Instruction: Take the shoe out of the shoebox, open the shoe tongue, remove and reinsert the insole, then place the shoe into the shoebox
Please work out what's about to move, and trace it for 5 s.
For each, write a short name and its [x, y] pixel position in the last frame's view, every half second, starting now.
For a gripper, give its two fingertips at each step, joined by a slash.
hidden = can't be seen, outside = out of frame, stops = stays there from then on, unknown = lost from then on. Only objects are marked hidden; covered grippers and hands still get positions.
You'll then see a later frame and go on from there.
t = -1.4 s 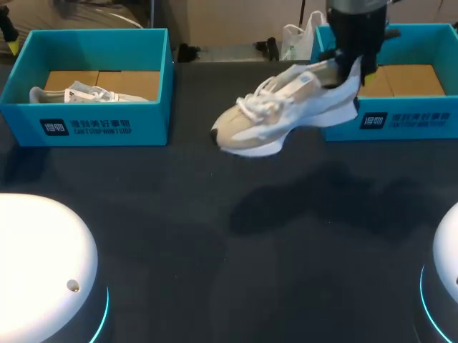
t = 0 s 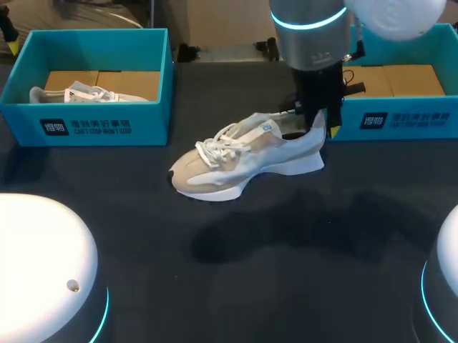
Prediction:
white and beige sneaker: [250, 157] [252, 179] [253, 200] [254, 211] stops
robot's right gripper: [321, 138]/[329, 137] [313, 158]/[321, 157] [316, 181]/[323, 180] [317, 197]/[324, 196] [311, 201]/[322, 200] [294, 193]/[331, 184] [296, 181]/[327, 162] [303, 187]/[319, 160] [318, 192]/[324, 159] [342, 206]/[339, 171] [353, 216]/[348, 182]

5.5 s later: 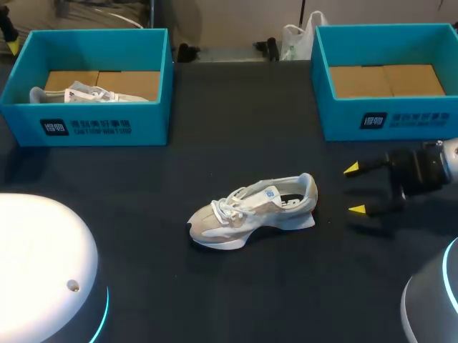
robot's right gripper: [350, 211]/[346, 178] [348, 210]/[347, 178] [350, 210]/[350, 178] [351, 217]/[351, 185] [350, 215]/[350, 182] [337, 205]/[334, 174] [327, 206]/[320, 177] [318, 209]/[308, 181] [308, 213]/[298, 185] [298, 219]/[289, 190] [292, 215]/[285, 190]

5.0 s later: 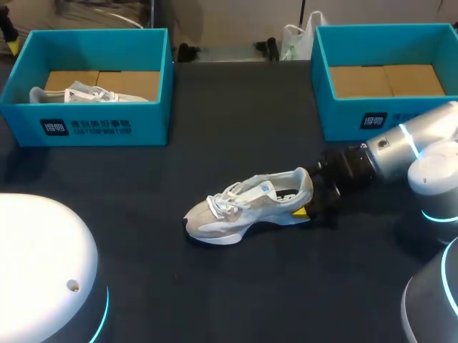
robot's left gripper: [13, 52]/outside [13, 52]/outside [13, 52]/outside [13, 52]/outside [13, 52]/outside [44, 46]/[4, 54] [43, 44]/[10, 60] [61, 50]/[44, 71] [85, 58]/[89, 78] [108, 75]/[132, 87] [129, 102]/[164, 109]
robot's right gripper: [292, 215]/[285, 190] [292, 222]/[291, 195] [293, 229]/[295, 202] stops

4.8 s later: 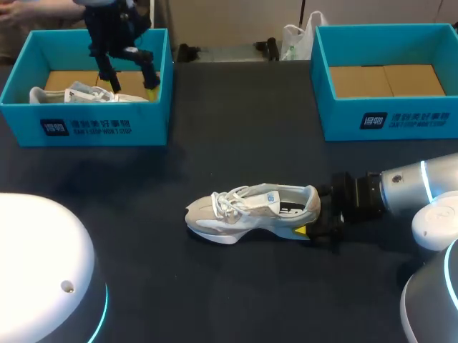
robot's left gripper: [120, 93]/[152, 99] [144, 117]/[181, 125] [162, 142]/[201, 150] [166, 139]/[205, 148] [166, 139]/[206, 145] [183, 158]/[225, 158] [213, 174]/[254, 175] [236, 184]/[276, 187] [247, 195]/[284, 199] [249, 198]/[285, 203] [240, 200]/[274, 207]

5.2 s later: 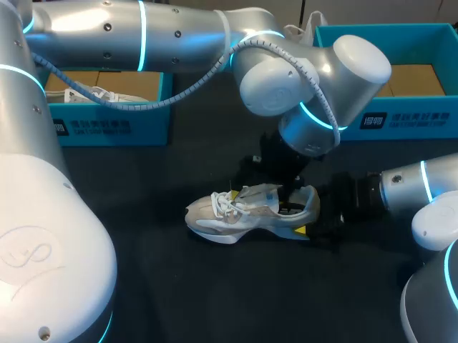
robot's left gripper: [234, 197]/[268, 204] [238, 192]/[252, 195] [236, 188]/[238, 188] [217, 190]/[219, 190] [203, 201]/[205, 201] [187, 211]/[193, 211] [176, 214]/[193, 215] [171, 207]/[201, 210] [174, 194]/[214, 201] [197, 168]/[237, 181] [215, 150]/[248, 174]

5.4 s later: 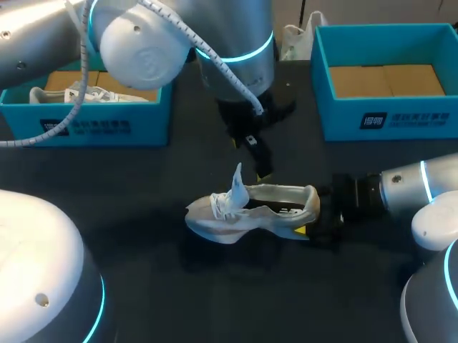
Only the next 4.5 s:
robot's left gripper: [244, 149]/[264, 177] [271, 181]/[272, 188] [273, 193]/[273, 194] [281, 195]/[281, 195] [280, 197]/[280, 197] [277, 210]/[277, 210] [274, 214]/[274, 215] [275, 214]/[272, 223] [276, 216]/[273, 226] [273, 217]/[273, 219]

